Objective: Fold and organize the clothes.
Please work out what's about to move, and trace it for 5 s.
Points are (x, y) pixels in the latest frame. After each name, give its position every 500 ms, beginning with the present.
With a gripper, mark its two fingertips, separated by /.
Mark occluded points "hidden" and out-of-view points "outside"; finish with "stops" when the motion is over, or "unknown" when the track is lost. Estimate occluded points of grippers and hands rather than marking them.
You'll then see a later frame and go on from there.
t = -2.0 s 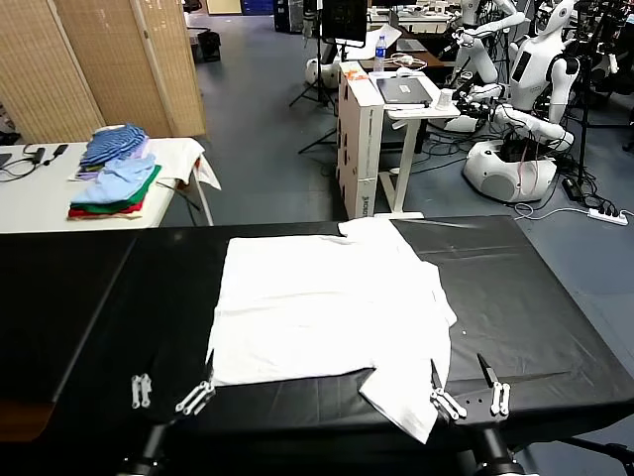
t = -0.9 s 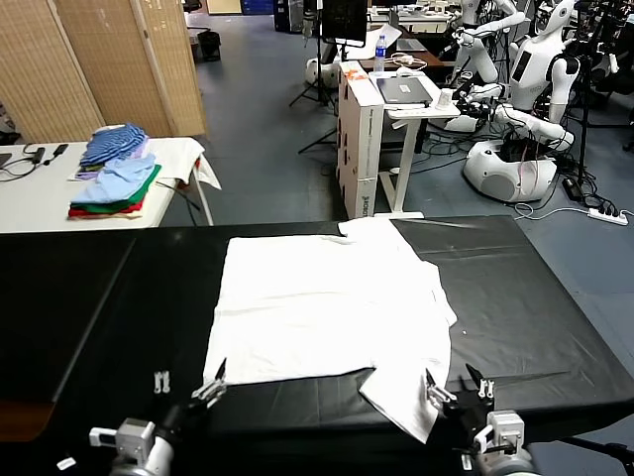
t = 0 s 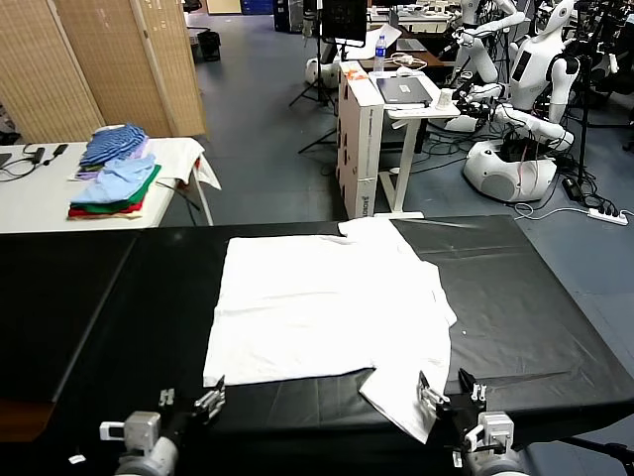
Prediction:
white T-shirt: (337, 311) (337, 311) (338, 312) (338, 313) (338, 310) (338, 303) (337, 297) stops
robot's left gripper: (194, 374)/(232, 375) (207, 376)/(233, 377) (214, 378)/(232, 379) (223, 377)/(226, 378) (218, 379)/(222, 380) (220, 344)/(224, 344) (222, 320)/(225, 319) (221, 319)/(225, 318) (223, 317)/(226, 317) (209, 318)/(236, 316) (192, 328)/(232, 326)
robot's right gripper: (462, 365)/(420, 366) (452, 368)/(429, 368) (444, 369)/(440, 369) (447, 364)/(443, 363) (449, 349)/(445, 348) (448, 321)/(445, 319) (441, 306)/(438, 304) (428, 295)/(425, 294) (424, 297)/(419, 295) (452, 301)/(418, 289) (461, 329)/(422, 320)

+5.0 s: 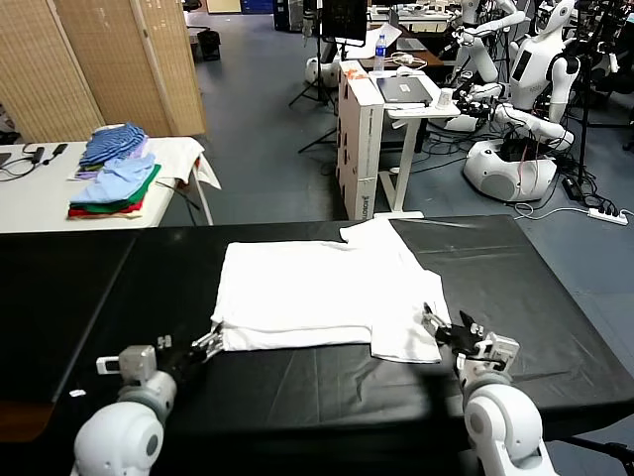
robot's left gripper: (192, 328)/(232, 326) (201, 347)/(242, 345) (201, 351)/(242, 349) (199, 349)/(240, 347) (199, 353)/(240, 351) (201, 344)/(241, 342) (191, 340)/(231, 336) (190, 344)/(230, 340) (190, 345)/(230, 342) (207, 346)/(230, 345) (219, 350)/(223, 350)
robot's right gripper: (461, 329)/(422, 320) (446, 348)/(407, 342) (425, 348)/(421, 347) (413, 306)/(410, 305) (402, 268)/(399, 266) (422, 270)/(390, 260) (462, 300)/(422, 298) (454, 319)/(415, 319) (451, 325)/(413, 325) (437, 327)/(423, 327) (437, 336)/(433, 336)

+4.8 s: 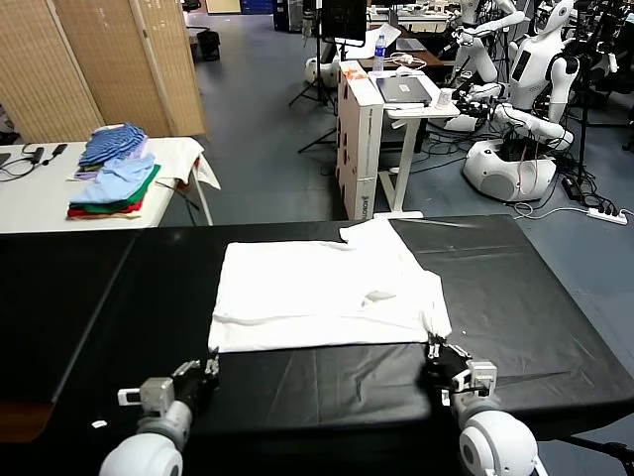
white T-shirt: (331, 293) (334, 310) (337, 328) (338, 338) stops
robot's left gripper: (214, 346)/(225, 346) (216, 364)/(220, 364) (207, 397)/(212, 398) (197, 400)/(214, 402) (164, 384)/(211, 390) (187, 317)/(229, 320) (202, 280)/(240, 285) (216, 276)/(251, 280) (216, 274)/(250, 276) (216, 278)/(250, 279) (224, 280)/(251, 281)
robot's right gripper: (433, 330)/(429, 330) (449, 354)/(445, 354) (460, 377)/(456, 377) (491, 385)/(449, 382) (502, 343)/(457, 337) (473, 280)/(434, 280) (435, 256)/(401, 258) (420, 250)/(388, 253) (421, 251)/(389, 254) (420, 252)/(389, 255) (419, 258)/(387, 261)

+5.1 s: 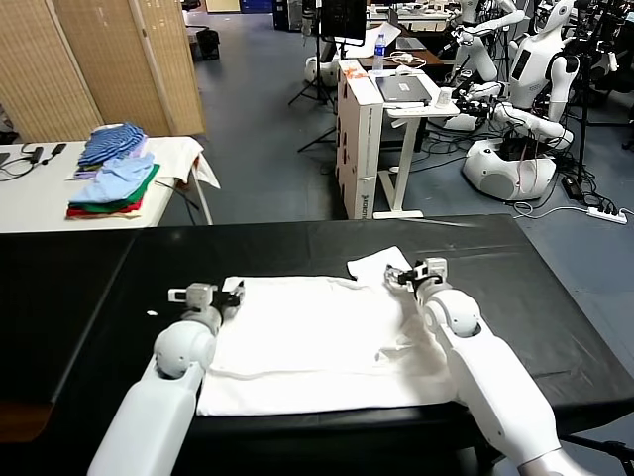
white T-shirt: (338, 340) (338, 340) (338, 340) (337, 339) (334, 340) (334, 347) (334, 360) stops
robot's left gripper: (226, 280)/(249, 281) (231, 279)/(246, 280) (238, 280)/(242, 280) (237, 276)/(241, 276) (227, 280)/(231, 281) (222, 292)/(225, 292) (220, 327)/(223, 328) (218, 330)/(222, 330) (220, 331)/(224, 332) (215, 339)/(224, 340) (188, 340)/(229, 343)
robot's right gripper: (417, 258)/(388, 261) (409, 258)/(390, 260) (401, 260)/(398, 260) (402, 249)/(399, 250) (405, 250)/(402, 250) (420, 275)/(417, 275) (429, 308)/(425, 308) (423, 327)/(419, 327) (422, 338)/(418, 338) (418, 340)/(415, 340) (416, 335)/(411, 336)

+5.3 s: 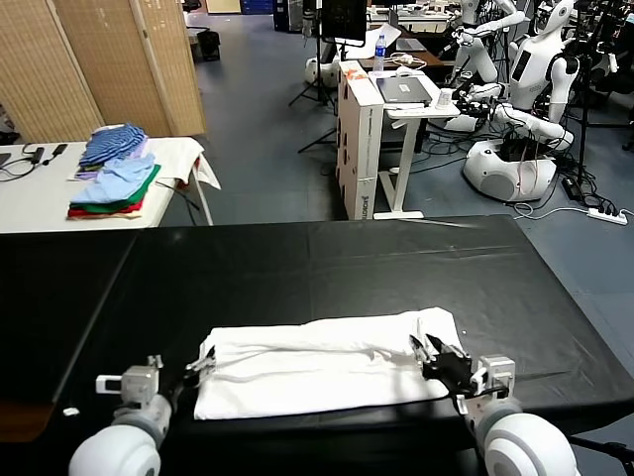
white T-shirt: (334, 365) (334, 365) (334, 365) (334, 365) (325, 363) (302, 358) (270, 353) (286, 350) (303, 349) (308, 350) (309, 353)
robot's left gripper: (178, 343)/(220, 345) (186, 367)/(227, 360) (193, 372)/(231, 360) (211, 370)/(230, 364) (223, 364)/(227, 362) (181, 344)/(184, 343) (154, 318)/(158, 318) (235, 307)/(239, 307) (307, 313)/(311, 314) (342, 324)/(346, 325) (347, 325)/(351, 327)
robot's right gripper: (438, 329)/(406, 331) (461, 323)/(418, 324) (463, 326)/(419, 326) (466, 328)/(422, 328) (465, 330)/(422, 330) (470, 327)/(426, 326) (475, 331)/(431, 328) (482, 340)/(437, 336) (486, 349)/(441, 341) stops

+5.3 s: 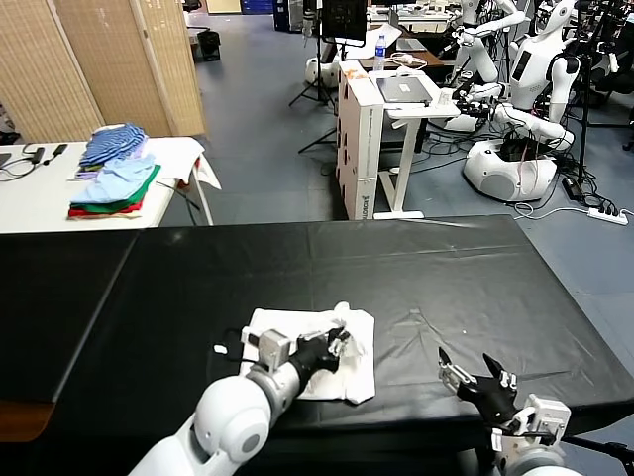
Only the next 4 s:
robot's left gripper: (349, 330)/(356, 333) (330, 316)/(368, 332) (284, 330)/(322, 345) (291, 335)/(329, 350) (308, 341)/(333, 351) (331, 349)/(336, 351) (365, 375)/(368, 378) (353, 366)/(390, 390) (287, 325)/(326, 341)
robot's right gripper: (484, 351)/(438, 343) (463, 333)/(418, 332) (414, 315)/(371, 326) (452, 307)/(406, 315) (468, 310)/(420, 316) (469, 313)/(421, 319) (468, 317)/(421, 322) (461, 319)/(415, 324) (428, 309)/(387, 322)

